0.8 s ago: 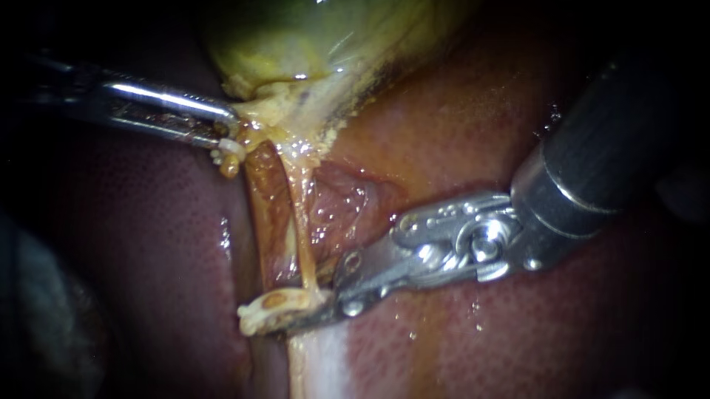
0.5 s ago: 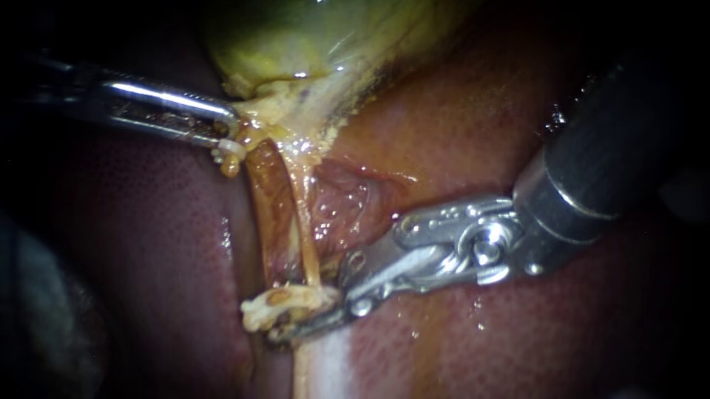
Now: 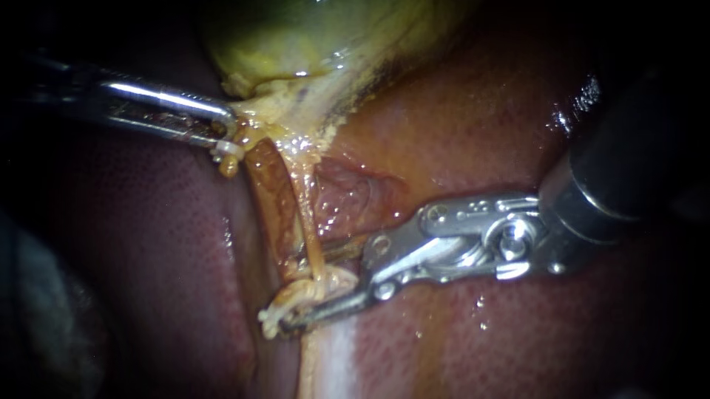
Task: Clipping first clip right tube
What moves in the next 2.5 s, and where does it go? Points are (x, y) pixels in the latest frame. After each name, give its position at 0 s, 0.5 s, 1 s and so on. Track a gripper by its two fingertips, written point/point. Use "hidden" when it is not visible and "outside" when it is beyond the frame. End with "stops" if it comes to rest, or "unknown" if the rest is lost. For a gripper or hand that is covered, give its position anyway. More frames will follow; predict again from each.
white surgical clip: (315, 290) (296, 293) (280, 292) (277, 296) (276, 295) (271, 286)
thin orange tube: (315, 268) (302, 271) (290, 273) stops
pale clipped tube stump: (302, 296) (295, 307) (290, 311) (291, 310) (293, 307) (294, 304)
right gripper: (281, 326)/(286, 270) (261, 327)/(262, 270) (241, 326)/(242, 268) (236, 335)/(235, 273) (236, 323)/(233, 277) (231, 295)/(226, 278)

